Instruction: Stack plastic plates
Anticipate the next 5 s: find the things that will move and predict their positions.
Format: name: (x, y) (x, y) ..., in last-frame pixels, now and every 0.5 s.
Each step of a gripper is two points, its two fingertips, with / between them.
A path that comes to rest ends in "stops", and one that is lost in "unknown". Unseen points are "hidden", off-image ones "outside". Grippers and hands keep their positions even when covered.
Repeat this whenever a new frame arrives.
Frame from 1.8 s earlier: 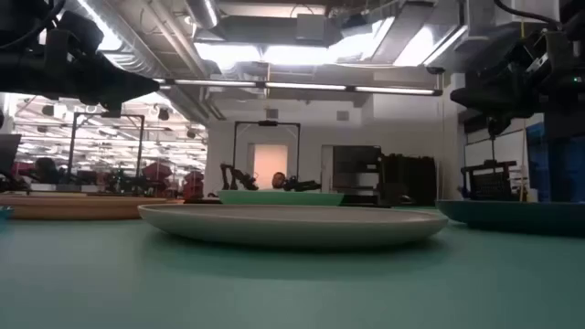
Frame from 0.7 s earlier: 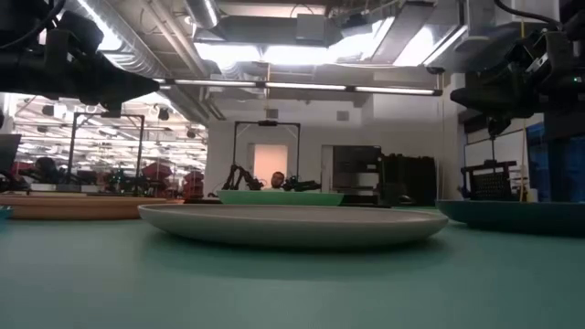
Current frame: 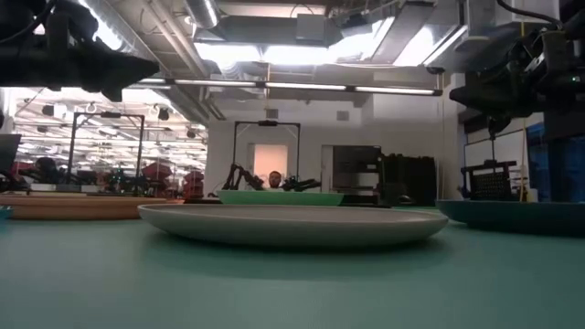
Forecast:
opaque green plate: (281, 199) (281, 199) (281, 199) (281, 199) (281, 199) (281, 199) (281, 199) (281, 199) (282, 187) (284, 167) (286, 147)
robot's left gripper: (158, 66)/(158, 66) (171, 65)/(171, 65) (185, 77)/(185, 77) (194, 75)/(194, 75) (232, 109)/(232, 109) (267, 149)/(267, 149) (257, 175)/(259, 178) (258, 179)/(256, 184) (258, 202)/(256, 208) (257, 202)/(257, 203) (277, 153)/(277, 153)
robot's right gripper: (456, 89)/(456, 89) (450, 81)/(449, 81) (438, 67)/(437, 68) (412, 93)/(412, 94) (409, 100)/(409, 101) (412, 101)/(412, 102) (405, 87)/(405, 87) (404, 90)/(404, 90) (404, 88)/(404, 88) stops

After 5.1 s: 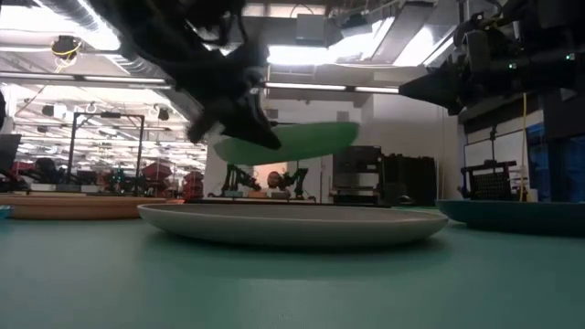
opaque green plate: (286, 143) (292, 145) (299, 146) (306, 159) (310, 177) (309, 193) (307, 200) stops
robot's left gripper: (277, 143)/(277, 143) (251, 130)/(250, 130) (243, 120)/(242, 120) (251, 143)/(250, 143) (250, 165)/(248, 165) (256, 125)/(239, 123) (217, 91)/(205, 86) (173, 126)/(166, 124) (164, 142)/(161, 141) (163, 152)/(160, 152) (167, 150)/(165, 150)
robot's right gripper: (403, 84)/(403, 85) (403, 87)/(403, 87) (404, 88)/(403, 89) (403, 89)/(403, 90) (406, 98)/(406, 98) (406, 100)/(406, 100) (405, 102)/(405, 102) (405, 102)/(405, 103) (406, 106)/(406, 107) (398, 137)/(398, 137) (424, 141)/(426, 142)

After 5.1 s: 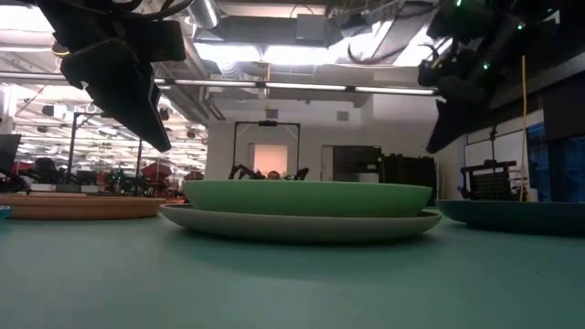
dark teal plate: (527, 217) (527, 217) (527, 217) (525, 217) (522, 217) (513, 207) (498, 192) (445, 149) (368, 86) (343, 116) (318, 147)
robot's left gripper: (167, 149)/(165, 150) (168, 149)/(166, 149) (170, 148)/(168, 148) (169, 149)/(167, 148) (168, 149)/(166, 148) (167, 150)/(164, 149) (176, 144)/(172, 143) (178, 143)/(174, 141) (178, 143)/(174, 141) (158, 142)/(150, 142) (157, 141)/(148, 141)
robot's right gripper: (433, 149)/(437, 151) (459, 188)/(457, 188) (469, 211)/(463, 207) (466, 210)/(465, 209) (468, 209)/(467, 209) (468, 181)/(468, 181) (453, 159)/(453, 159) (433, 124)/(433, 124) (378, 95)/(378, 95) (341, 116)/(341, 116) (332, 152)/(332, 152)

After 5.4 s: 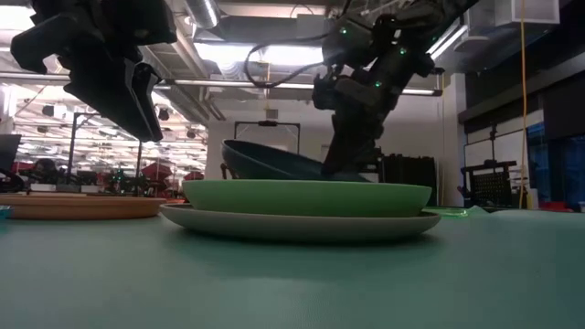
opaque orange-brown plate: (79, 207) (79, 207) (79, 207) (79, 207) (81, 207) (104, 197) (153, 146) (220, 112) (269, 139) (271, 165) hidden
robot's left gripper: (158, 140)/(149, 140) (159, 139)/(150, 139) (112, 176)/(106, 176) (95, 203)/(89, 205) (90, 216)/(86, 218) (99, 204)/(98, 205) (146, 135)/(146, 135) (204, 88)/(203, 88) (245, 123)/(244, 123) (256, 152)/(255, 152) (254, 148)/(246, 145)
robot's right gripper: (325, 168)/(325, 168) (332, 150)/(334, 155) (350, 126)/(350, 127) (357, 113)/(356, 113) (356, 113)/(355, 113) (361, 118)/(361, 118) (408, 138)/(407, 135) (455, 139)/(450, 134) (459, 137)/(454, 131) (455, 136)/(451, 130) (449, 131)/(446, 125)

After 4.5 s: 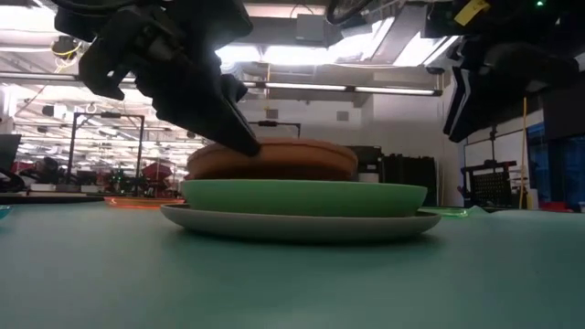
translucent green plate: (430, 211) (430, 211) (430, 211) (430, 211) (430, 211) (430, 211) (430, 211) (418, 206) (375, 181) (334, 149) (298, 126)
robot's left gripper: (256, 152)/(255, 152) (254, 148)/(246, 145) (212, 60)/(197, 49) (199, 88)/(186, 80) (202, 91)/(191, 83) stops
robot's right gripper: (455, 136)/(451, 130) (449, 131)/(446, 125) (447, 136)/(448, 122) (413, 184)/(417, 174) (397, 198)/(407, 193) (406, 209)/(416, 204) (416, 211)/(417, 210) (408, 208)/(408, 208) (365, 172)/(365, 172) (342, 136)/(342, 136) (314, 91)/(314, 91)

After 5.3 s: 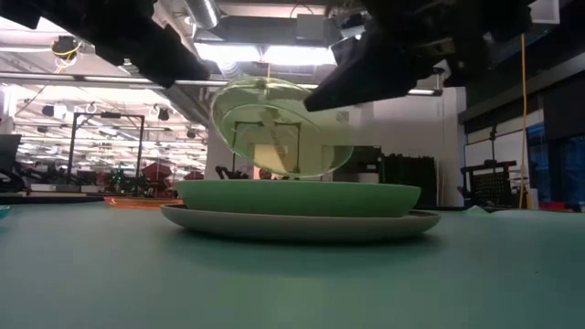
translucent green plate: (282, 128) (289, 139) hidden hidden hidden hidden hidden hidden hidden hidden hidden
robot's left gripper: (205, 73)/(194, 63) (204, 57)/(193, 45) (204, 57)/(193, 45) (203, 58)/(192, 46) (203, 58)/(192, 46) (226, 71)/(223, 64) (196, 137)/(199, 140) (166, 176)/(169, 181) (159, 186)/(163, 190) (153, 194)/(157, 199) (153, 205)/(158, 210)
robot's right gripper: (311, 96)/(311, 96) (318, 110)/(318, 110) (321, 115)/(321, 115) (329, 109)/(319, 110) (379, 84)/(364, 90) (420, 111)/(405, 117) (417, 117)/(406, 121) (417, 117)/(406, 122) stops

